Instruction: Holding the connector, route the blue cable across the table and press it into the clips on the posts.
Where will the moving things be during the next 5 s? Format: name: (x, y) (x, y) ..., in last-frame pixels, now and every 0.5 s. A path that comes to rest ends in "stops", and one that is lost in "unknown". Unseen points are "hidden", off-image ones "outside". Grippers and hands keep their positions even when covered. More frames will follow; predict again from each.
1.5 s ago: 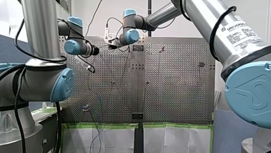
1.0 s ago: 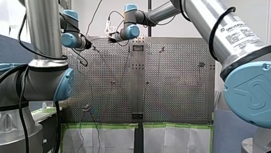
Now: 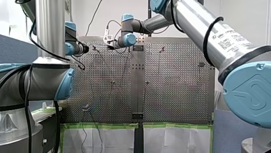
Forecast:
blue cable with connector: (89, 98) (90, 98) (91, 98) (89, 98) (89, 98) (90, 98) (89, 98) (90, 97) (90, 97) (92, 98) (96, 99)
robot's left gripper: (87, 48) (87, 48) (88, 49) (87, 49) (87, 51) (88, 50) (89, 48) (87, 52) (84, 51) (86, 53) (88, 57)
robot's right gripper: (109, 46) (111, 47) (113, 48) (112, 49) (111, 49) (112, 50) (116, 50) (118, 50) (118, 50) (119, 49) (120, 48)

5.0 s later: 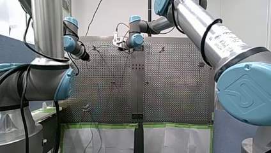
blue cable with connector: (96, 99) (96, 99) (96, 99) (94, 99) (95, 99) (96, 99) (94, 99) (95, 100) (94, 103) (93, 108) (91, 112)
robot's left gripper: (88, 57) (94, 44) (99, 39) (103, 44) (104, 45) (104, 49) (101, 48) (100, 49) (103, 58) (101, 74) (99, 86)
robot's right gripper: (120, 48) (120, 48) (120, 48) (120, 48) (121, 49) (121, 49) (121, 49) (120, 56) (121, 65) (123, 75) (123, 80)

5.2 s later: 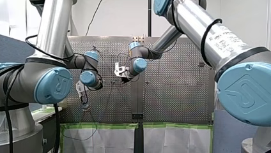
blue cable with connector: (91, 113) (91, 114) (92, 115) (92, 114) (91, 112) (92, 111) (93, 109) (92, 110) (93, 110) (91, 106) (91, 103)
robot's left gripper: (100, 85) (102, 80) (102, 82) (103, 84) (104, 83) (103, 81) (102, 84) (105, 85) (109, 80) (121, 77) (123, 80)
robot's right gripper: (123, 80) (123, 81) (124, 84) (125, 83) (130, 83) (134, 82) (134, 82) (135, 82) (136, 82) stops

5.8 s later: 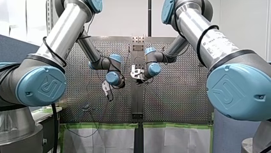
blue cable with connector: (91, 98) (92, 96) (92, 93) (93, 88) (95, 84) (96, 81) (97, 80) (97, 79) (98, 79) stops
robot's left gripper: (123, 83) (123, 81) (121, 74) (122, 64) (122, 50) (123, 42) (123, 48) (122, 50) (122, 49) (119, 50) (118, 51)
robot's right gripper: (137, 81) (137, 79) (138, 68) (140, 58) (143, 45) (143, 45) (144, 48) (145, 49) (148, 49) (149, 50) (151, 50)

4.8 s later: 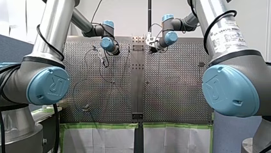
robot's left gripper: (118, 51) (121, 49) (124, 42) (133, 40) (141, 41) (140, 42) (140, 47) (140, 48) (139, 49) (140, 48) (140, 51)

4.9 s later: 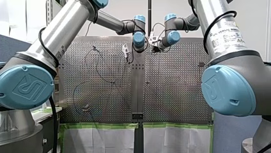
blue cable with connector: (100, 77) (100, 77) (101, 77) (102, 77) (104, 77) (106, 76) (107, 76) (109, 76) (109, 76) (110, 76) (111, 75)
robot's left gripper: (140, 49) (140, 50) (141, 56) (140, 63) (139, 73) (138, 85) (136, 90) (139, 87) stops
robot's right gripper: (154, 50) (153, 54) (155, 61) (157, 69) (158, 72) (158, 77) (160, 81) (161, 83) (164, 85) (165, 83) (169, 81)

